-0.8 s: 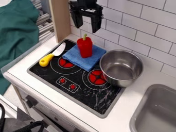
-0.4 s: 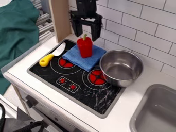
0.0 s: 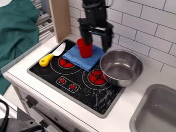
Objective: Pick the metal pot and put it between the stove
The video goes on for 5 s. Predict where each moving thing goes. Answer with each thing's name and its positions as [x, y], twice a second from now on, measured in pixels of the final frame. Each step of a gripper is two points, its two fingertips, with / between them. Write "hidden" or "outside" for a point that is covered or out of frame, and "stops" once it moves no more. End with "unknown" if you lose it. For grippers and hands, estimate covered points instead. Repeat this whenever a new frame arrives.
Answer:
metal pot: [121, 68] [121, 68] [121, 68] [121, 68] [120, 69] [117, 67] [112, 53] [82, 48] [62, 56] [54, 62] [58, 64]
black robot gripper: [88, 45]/[105, 52] [111, 61]/[128, 71] [120, 71]/[136, 83] [122, 78]/[138, 89] [125, 81]/[136, 89] [127, 79]/[132, 84] [122, 58]/[126, 63] [92, 49]/[95, 54] [70, 54]/[73, 59] [62, 60]/[65, 64] [65, 63]/[69, 68]

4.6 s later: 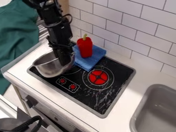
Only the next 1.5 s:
metal pot: [54, 63] [58, 65] [63, 66] [70, 72]
black robot gripper: [61, 61]/[64, 66] [66, 64]/[70, 68] [72, 67]/[75, 71] [73, 72]/[80, 76]

